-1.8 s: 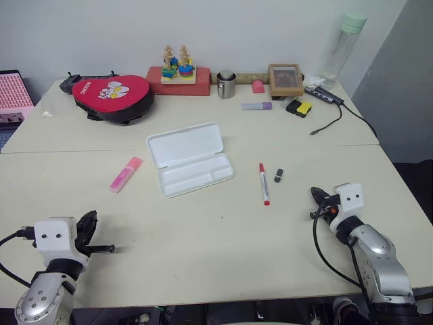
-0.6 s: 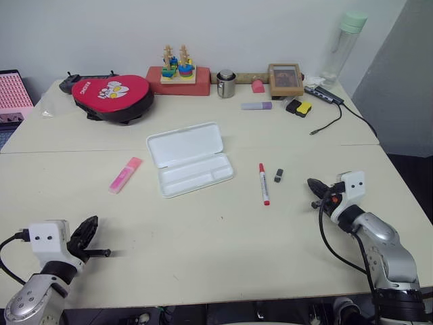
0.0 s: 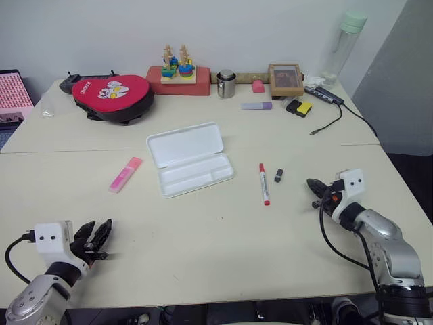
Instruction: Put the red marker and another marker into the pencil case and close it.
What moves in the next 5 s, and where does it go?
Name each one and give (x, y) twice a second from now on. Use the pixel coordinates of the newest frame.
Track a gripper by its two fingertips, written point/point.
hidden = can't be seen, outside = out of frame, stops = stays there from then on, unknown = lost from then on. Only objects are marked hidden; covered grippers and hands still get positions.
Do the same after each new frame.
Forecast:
white pencil case: (190, 160) (190, 160) (190, 160) (190, 160) (190, 160) (190, 160) (192, 160) (198, 161) (205, 171) (211, 181) (216, 192)
left gripper: (95, 221)/(111, 219) (95, 216)/(118, 215) (95, 210)/(126, 211) (103, 202)/(134, 208) (113, 200)/(142, 212) (118, 201)/(146, 215) (121, 201)/(148, 214) (123, 199)/(152, 212) (125, 200)/(153, 213) (127, 201)/(153, 215) (127, 201)/(151, 217)
right gripper: (306, 181)/(309, 179) (296, 179)/(305, 169) (286, 176)/(302, 160) (257, 184)/(267, 160) (224, 202)/(223, 172) (213, 203)/(211, 175) (218, 198)/(217, 177) (222, 194)/(222, 184) (228, 202)/(228, 196) (233, 214)/(233, 209) (239, 226)/(239, 221)

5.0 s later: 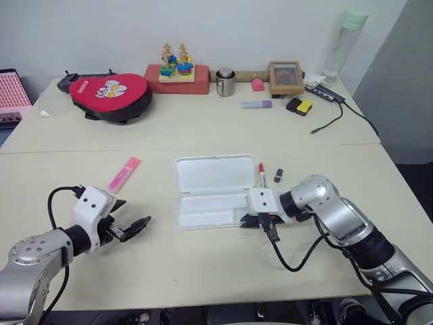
red and white marker: (264, 184) (264, 184) (264, 184) (264, 184) (264, 184) (264, 184) (264, 184) (265, 184) (265, 185) (258, 186) (245, 185)
left gripper: (127, 201)/(151, 217) (125, 200)/(150, 215) (129, 198)/(152, 216) (141, 199)/(161, 222) (153, 200)/(170, 228) (158, 196)/(175, 223) (161, 193)/(179, 220) (162, 192)/(181, 218) (161, 190)/(181, 215) (159, 189)/(179, 214) (155, 191)/(174, 217)
right gripper: (239, 226)/(239, 221) (242, 236)/(238, 214) (258, 211)/(256, 189) (259, 206)/(263, 189) (259, 201)/(270, 188) (252, 195)/(265, 184) (258, 193)/(271, 182) (259, 194)/(272, 183) (261, 193)/(270, 186) (260, 192)/(265, 186) (251, 192)/(254, 185)

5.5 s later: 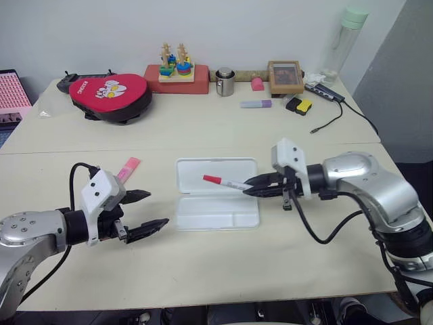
red and white marker: (231, 184) (225, 193) (225, 197) (224, 200) stops
pink highlighter: (125, 175) (125, 175) (125, 175) (125, 175) (125, 175) (126, 175) (127, 175) (129, 176) (157, 190) (184, 202) (202, 212)
left gripper: (151, 194)/(169, 219) (137, 186)/(158, 208) (118, 179)/(143, 195) (99, 171)/(129, 182) (106, 172)/(133, 181) (112, 173)/(135, 180) (117, 177)/(133, 182) (122, 181)/(133, 184) (149, 189)/(156, 198) (176, 198)/(180, 211) (195, 206)/(197, 220)
right gripper: (242, 192)/(244, 183) (236, 192)/(238, 178) (234, 187)/(237, 165) (231, 182)/(236, 152) (235, 192)/(237, 159) (236, 198)/(238, 162) (237, 197)/(238, 162) (238, 198)/(239, 163) (240, 199)/(241, 164) (242, 200)/(243, 164) (244, 200)/(245, 165)

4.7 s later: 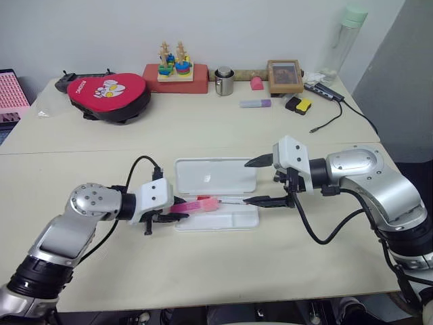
pink highlighter: (194, 207) (208, 215) (211, 219) (211, 222) (210, 222) stops
left gripper: (187, 202)/(189, 215) (200, 209)/(202, 223) (205, 205)/(205, 227) (204, 185)/(206, 218) (182, 194)/(187, 229) (179, 192)/(185, 226) (181, 184)/(187, 217) (181, 180)/(187, 213) (181, 182)/(188, 215) (182, 183)/(190, 216) (184, 179)/(194, 212)
right gripper: (243, 200)/(244, 165) (244, 200)/(245, 165) (244, 199)/(246, 164) (245, 198)/(248, 164) (243, 200)/(243, 185) (239, 209)/(239, 206) (238, 215)/(238, 212) (234, 222)/(234, 218) (238, 215)/(238, 212) (254, 197)/(257, 192) (261, 182)/(273, 171)

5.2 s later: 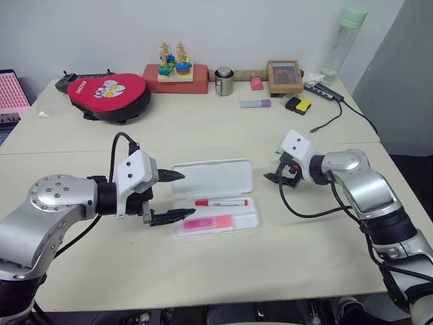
small black and gray USB drive: (279, 175) (279, 175) (279, 175) (279, 175) (278, 175) (276, 175) (276, 174) (275, 171) (267, 178) (249, 203) (239, 218)
right gripper: (264, 175)/(279, 163) (268, 173)/(284, 163) (270, 171)/(286, 162) (274, 169)/(289, 162) (272, 170)/(288, 164) (270, 173)/(285, 169) (272, 174)/(281, 170) (273, 174)/(279, 169) (266, 182)/(269, 176) (249, 206)/(250, 199) (239, 221)/(238, 208)

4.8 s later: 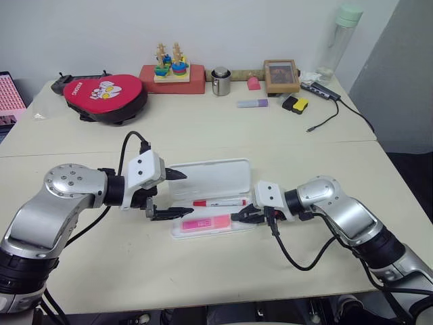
white pencil case: (213, 198) (213, 198) (213, 198) (213, 198) (212, 198) (211, 205) (212, 214) (213, 218) stops
small black and gray USB drive: (239, 217) (239, 220) (239, 219) (239, 219) (239, 219) (239, 224) (239, 228) hidden hidden hidden hidden
left gripper: (187, 177)/(194, 209) (187, 177)/(194, 209) (187, 178)/(194, 210) (181, 178)/(191, 210) (173, 173)/(189, 203) (172, 173)/(189, 203) (165, 188)/(177, 221) (164, 188)/(176, 221) (163, 188)/(174, 221) (156, 183)/(172, 213) (147, 178)/(170, 202)
right gripper: (239, 221)/(239, 213) (238, 221)/(237, 200) (251, 211)/(250, 179) (262, 176)/(263, 169) (248, 160)/(248, 157) (246, 173)/(246, 170) (246, 188)/(246, 186) (237, 203)/(237, 200) (228, 217)/(227, 214) (230, 206)/(229, 203) (235, 187)/(235, 184)

